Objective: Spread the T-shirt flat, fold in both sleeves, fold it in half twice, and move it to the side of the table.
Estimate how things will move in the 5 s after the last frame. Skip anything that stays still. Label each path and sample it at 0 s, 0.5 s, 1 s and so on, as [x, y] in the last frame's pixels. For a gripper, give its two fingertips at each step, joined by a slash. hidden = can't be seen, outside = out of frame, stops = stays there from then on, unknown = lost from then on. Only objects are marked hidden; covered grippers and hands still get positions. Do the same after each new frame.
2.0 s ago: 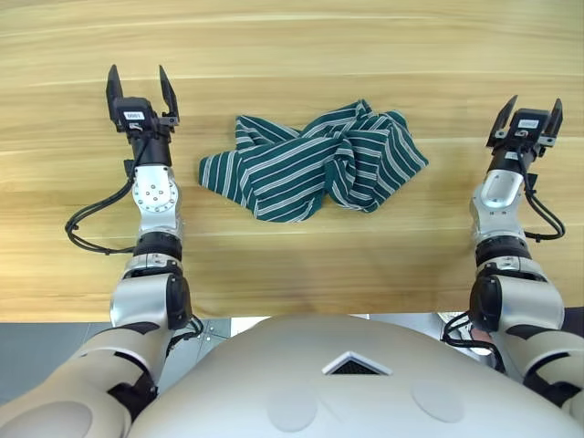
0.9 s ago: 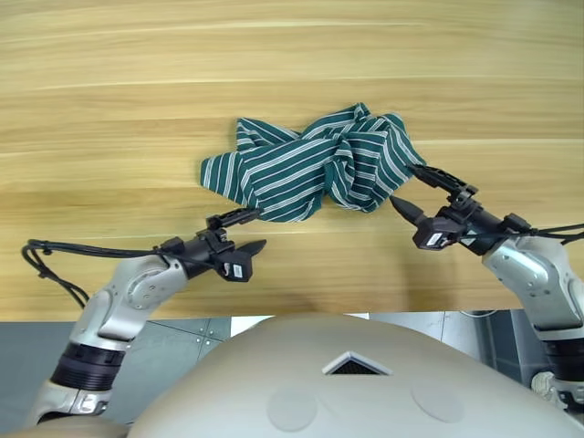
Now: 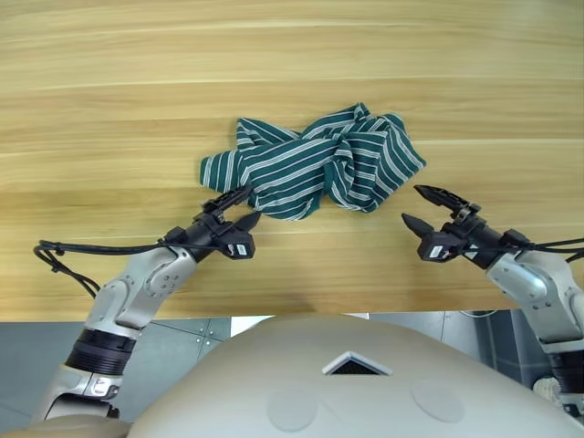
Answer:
green striped T-shirt: [315, 162] [315, 162] [315, 162] [317, 141] [321, 89] [326, 36] hidden [303, 118] [306, 122] [306, 123] [302, 135]
left gripper: [254, 185]/[261, 212] [256, 188]/[257, 198] [258, 187]/[258, 192] [259, 184]/[259, 190] outside outside outside [241, 190]/[243, 196] [219, 167]/[229, 183] [262, 147]/[275, 174] [278, 162]/[290, 193]
right gripper: [401, 214]/[413, 186] [384, 205]/[396, 179] [382, 197]/[390, 178] [388, 189]/[391, 182] outside outside outside [405, 173]/[404, 165] [430, 171]/[430, 159] [421, 180]/[431, 163] [412, 179]/[424, 160]

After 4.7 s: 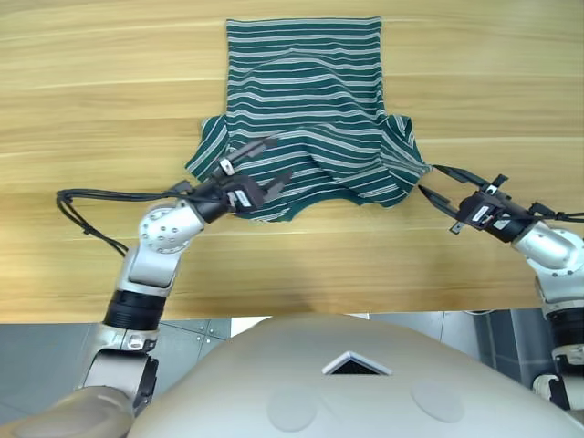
green striped T-shirt: [306, 123] [300, 143] [295, 163] stops
left gripper: [279, 139]/[293, 171] [278, 177]/[288, 207] [276, 215]/[282, 244] [229, 225]/[236, 252] [170, 228]/[180, 253] [170, 223]/[177, 247] [186, 188]/[191, 213] [187, 188]/[190, 205] [185, 193]/[185, 198] [172, 174]/[173, 180] [209, 175]/[210, 180]
right gripper: [418, 184]/[432, 164] [408, 176]/[419, 157] [399, 168]/[407, 149] [394, 149]/[407, 129] [391, 129]/[410, 105] [402, 128]/[424, 105] [417, 144]/[439, 124] [422, 149]/[445, 129] [424, 149]/[447, 129] [424, 150]/[448, 130] [415, 154]/[438, 133]

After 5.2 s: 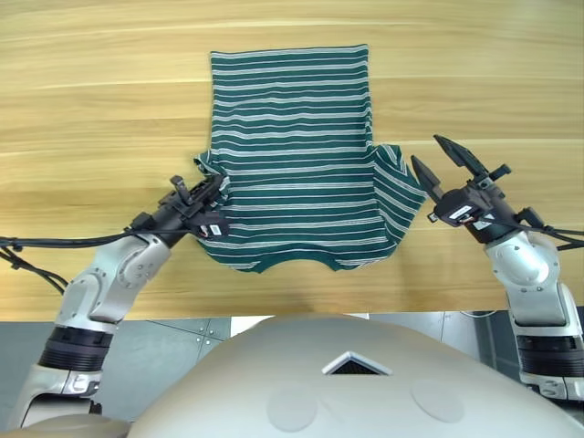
left gripper: [224, 175]/[224, 181] [243, 156]/[249, 172] [260, 162]/[274, 192] [122, 96]/[193, 131] [118, 98]/[183, 134] [189, 126]/[224, 163] [193, 105]/[232, 145] [120, 73]/[196, 116] [161, 144]/[214, 184] [197, 192]/[232, 231] [193, 184]/[231, 225]
right gripper: [412, 155]/[433, 135] [408, 158]/[430, 138] [406, 159]/[427, 139] [413, 157]/[434, 137] [448, 154]/[471, 136] [465, 157]/[489, 139] [458, 160]/[481, 142] [451, 162]/[474, 145] [430, 165]/[451, 147] [417, 167]/[437, 148] [416, 176]/[435, 157]

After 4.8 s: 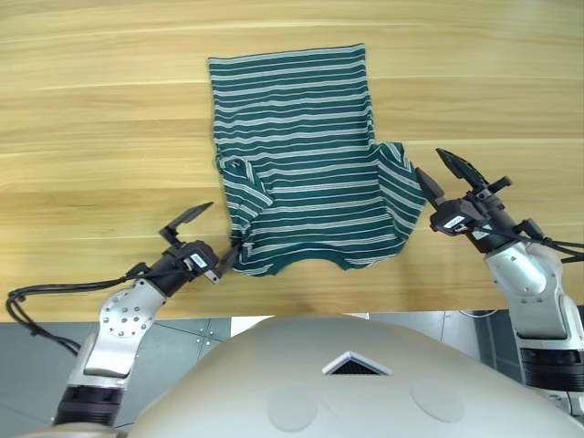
green striped T-shirt: [305, 162] [301, 163] [297, 165] [293, 167] stops
left gripper: [214, 202]/[242, 241] [162, 158]/[216, 202] [111, 113]/[190, 164] [60, 69]/[163, 125] [77, 79]/[170, 126] [93, 89]/[176, 127] [100, 91]/[180, 126] [111, 93]/[189, 128] [120, 99]/[195, 133] [154, 145]/[205, 183] [207, 218]/[221, 264]
right gripper: [416, 167]/[436, 148] [416, 189]/[433, 172] [416, 212]/[429, 195] [416, 235]/[426, 219] [414, 219]/[420, 207] [413, 203]/[415, 196] [401, 191]/[402, 186] [360, 198]/[360, 192] [333, 205]/[337, 196] [367, 213]/[376, 201] [428, 228]/[440, 211]

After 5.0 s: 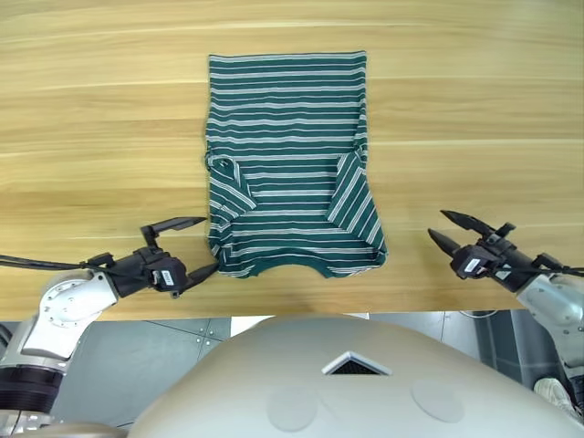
green striped T-shirt: [290, 165] [291, 166] [292, 167] [293, 167] [294, 169] [294, 171] [295, 173] [294, 170] [292, 166] [289, 135] [289, 114]
left gripper: [207, 218]/[221, 264] [188, 225]/[203, 272] [191, 222]/[204, 269] [211, 212]/[218, 259] [226, 215]/[229, 255] [233, 236]/[235, 261] [241, 257]/[241, 266] [239, 241]/[240, 249] [235, 217]/[237, 226] [216, 132]/[222, 140] [203, 86]/[211, 90]
right gripper: [428, 228]/[440, 211] [414, 239]/[424, 221] [407, 242]/[416, 224] [406, 242]/[415, 224] [403, 242]/[410, 224] [398, 243]/[400, 226] [393, 244]/[390, 228] [397, 230]/[394, 219] [402, 214]/[401, 207] [375, 96]/[376, 89] [356, 53]/[363, 42]

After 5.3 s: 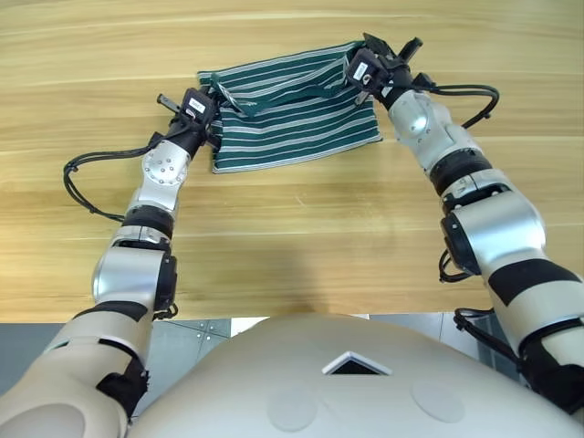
green striped T-shirt: [290, 107] [292, 122] [294, 137] [309, 154] [345, 175] [357, 186] [333, 185] [309, 183] [312, 184] [311, 185] [310, 190]
left gripper: [206, 86]/[216, 90] [177, 80]/[197, 83] [149, 75]/[178, 76] [174, 82]/[201, 88] [281, 108]/[290, 131] [324, 144]/[323, 175] [273, 192]/[274, 222] [221, 241]/[224, 268] [264, 230]/[262, 262] [266, 246]/[263, 266] [266, 259]/[264, 267]
right gripper: [350, 49]/[363, 33] [325, 100]/[332, 78] [301, 151]/[300, 123] [312, 165]/[318, 130] [376, 122]/[409, 83] [409, 123]/[450, 83] [394, 189]/[417, 155] [379, 255]/[383, 227] [376, 257]/[376, 225] [374, 252]/[370, 237] [370, 253]/[369, 245]

